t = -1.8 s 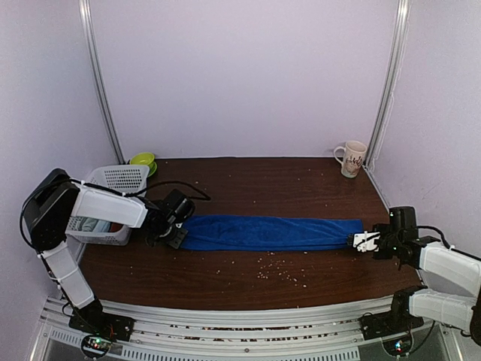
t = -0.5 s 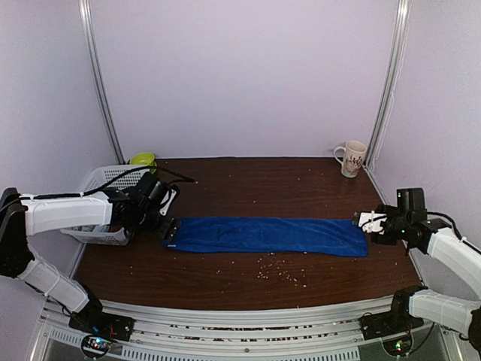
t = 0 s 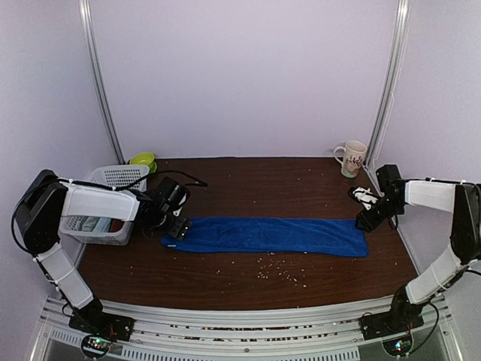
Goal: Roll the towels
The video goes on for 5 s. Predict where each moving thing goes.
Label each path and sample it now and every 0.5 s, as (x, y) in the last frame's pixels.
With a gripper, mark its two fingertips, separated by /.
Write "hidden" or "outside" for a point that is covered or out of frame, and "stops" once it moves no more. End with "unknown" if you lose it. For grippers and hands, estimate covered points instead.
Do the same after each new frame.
blue towel: (267, 235) (267, 235) (267, 235) (267, 235) (267, 234) (269, 230) (269, 228) (267, 226) stops
robot's left gripper: (163, 216)/(184, 228) (164, 213)/(185, 225) (163, 216)/(184, 228) (162, 218)/(183, 230) (163, 219)/(181, 229) (163, 217)/(181, 227) (163, 217)/(181, 227) (163, 217)/(181, 227) (156, 214)/(180, 227) (149, 205)/(174, 218) (152, 200)/(174, 214)
robot's right gripper: (356, 226)/(365, 218) (357, 226)/(363, 223) (357, 227)/(360, 226) (358, 228)/(361, 227) (361, 223)/(361, 223) (362, 214)/(363, 214) (363, 212)/(363, 212) (359, 208)/(359, 208) (354, 206)/(366, 203) (355, 218)/(365, 217) (358, 222)/(368, 219)

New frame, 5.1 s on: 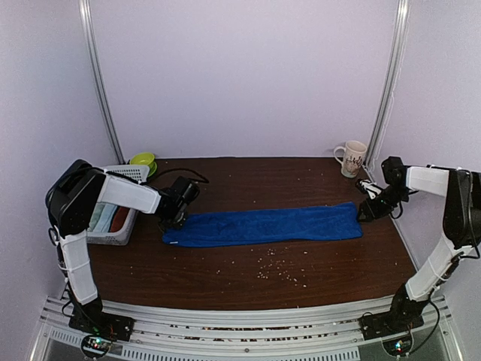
blue towel: (265, 225) (264, 225) (264, 225) (263, 225) (263, 225) (264, 224) (265, 223) (265, 223) (265, 223) (265, 223) (294, 220)
robot's left gripper: (153, 202)/(174, 216) (154, 201)/(175, 215) (152, 199)/(173, 212) (149, 187)/(175, 199) (148, 217)/(171, 233) (148, 221)/(169, 236) (148, 224)/(171, 240) (150, 208)/(177, 222) (162, 214)/(189, 230) stops
robot's right gripper: (357, 220)/(366, 216) (344, 236)/(352, 231) (349, 238)/(357, 233) (340, 210)/(348, 205) (327, 217)/(335, 213) (330, 220)/(339, 215) (330, 214)/(339, 209) (351, 201)/(364, 197) (350, 216)/(360, 215) (350, 215)/(352, 215) (377, 197)/(378, 197)

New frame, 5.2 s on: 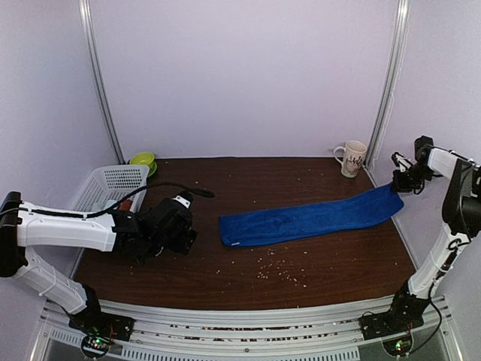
blue towel: (310, 218) (298, 220) (285, 222) (273, 224) stops
robot's left gripper: (163, 217)/(191, 233) (163, 220)/(191, 236) (162, 221)/(190, 236) (162, 222)/(190, 237) (165, 224)/(192, 239) (177, 220)/(204, 235) (198, 207)/(225, 222) (230, 214)/(249, 231) (234, 217)/(240, 222) (234, 208)/(234, 208) (209, 199)/(229, 213)
robot's right gripper: (391, 189)/(391, 189) (314, 191)/(314, 191) (262, 206)/(262, 206) (239, 218)/(240, 217) (228, 219)/(233, 215) (221, 201)/(228, 193) (234, 199)/(244, 188) (310, 150)/(325, 144) (310, 160)/(324, 154) (310, 162)/(323, 156) (302, 170)/(314, 162)

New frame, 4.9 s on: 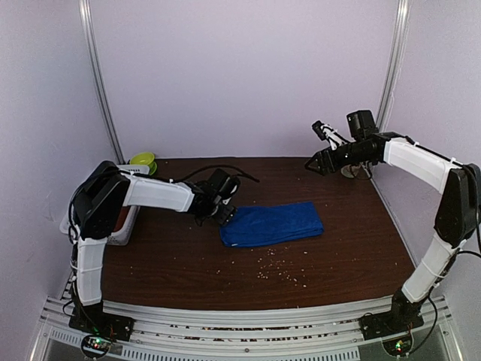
robot's left gripper: (212, 200)/(229, 213) (186, 191)/(213, 203) (166, 202)/(194, 212) (162, 214)/(190, 225) (160, 214)/(188, 225) (160, 216)/(188, 227) (160, 216)/(188, 227) (160, 216)/(188, 227) (161, 218)/(188, 230) (175, 202)/(203, 212) (213, 204)/(236, 215)
robot's right gripper: (305, 167)/(317, 160) (253, 215)/(257, 199) (236, 232)/(239, 218) (236, 233)/(239, 221) (236, 231)/(238, 223) (236, 229)/(236, 228) (234, 225)/(234, 225) (236, 232)/(236, 231) (237, 241)/(237, 239) (260, 225)/(261, 210) (299, 221)/(300, 210)

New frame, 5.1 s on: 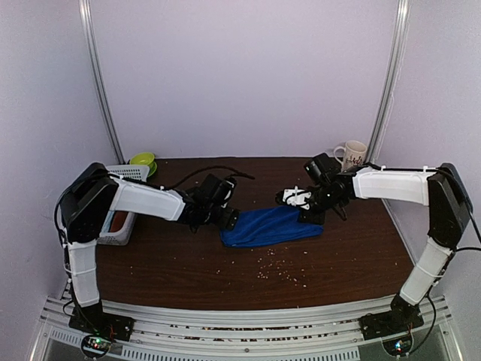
blue towel: (271, 225) (271, 226) (271, 226) (271, 225) (271, 224) (271, 224) (271, 224) (271, 224) (271, 224) (267, 223) (261, 216)
robot's left gripper: (213, 205)/(235, 216) (207, 205)/(229, 216) (206, 207)/(228, 218) (205, 206)/(227, 217) (205, 204)/(227, 215) (202, 201)/(225, 212) (205, 193)/(225, 202) (230, 221)/(233, 222) (220, 225)/(228, 230) (209, 218)/(225, 227) (197, 188)/(219, 198)
robot's right gripper: (298, 221)/(300, 210) (295, 231)/(297, 221) (296, 233)/(297, 221) (297, 231)/(297, 230) (299, 232)/(299, 232) (301, 241)/(301, 224) (302, 197)/(305, 191) (310, 208)/(311, 207) (312, 210)/(313, 209) (321, 205)/(331, 197) (317, 210)/(328, 198)

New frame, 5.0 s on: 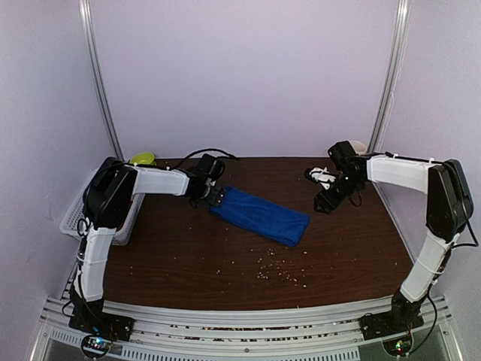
blue towel: (260, 216) (260, 216) (258, 222) (255, 227) (255, 230) (255, 231) (255, 231) (258, 225) (263, 218) stops
robot's left gripper: (196, 185)/(218, 196) (183, 185)/(209, 193) (183, 205)/(209, 214) (178, 201)/(204, 209) (171, 203)/(198, 210) (177, 202)/(203, 209) (177, 207)/(203, 214) (177, 210)/(203, 216) (180, 206)/(206, 215) (199, 192)/(220, 217) (232, 228)/(235, 261)
robot's right gripper: (316, 209)/(327, 197) (303, 218)/(313, 201) (297, 233)/(303, 213) (280, 254)/(282, 232) (245, 248)/(249, 217) (254, 179)/(271, 160) (247, 193)/(264, 175) (251, 197)/(269, 179) (276, 184)/(294, 168) (290, 153)/(311, 133) (313, 237)/(318, 203)

